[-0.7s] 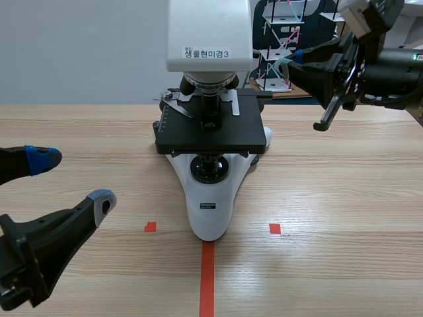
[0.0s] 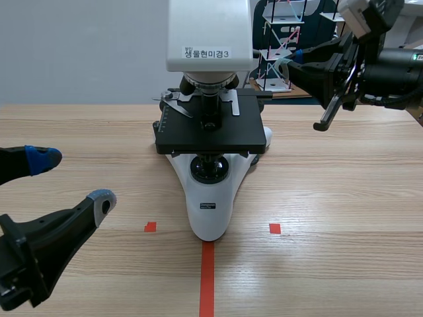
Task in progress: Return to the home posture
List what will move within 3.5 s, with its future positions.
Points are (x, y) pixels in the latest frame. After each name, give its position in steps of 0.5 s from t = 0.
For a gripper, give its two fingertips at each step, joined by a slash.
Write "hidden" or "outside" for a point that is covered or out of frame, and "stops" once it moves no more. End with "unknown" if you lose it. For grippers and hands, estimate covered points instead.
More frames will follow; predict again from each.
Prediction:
robot's right gripper: (285, 64)/(286, 64) (292, 80)/(306, 66) (280, 165)/(332, 117) (311, 195)/(368, 138) stops

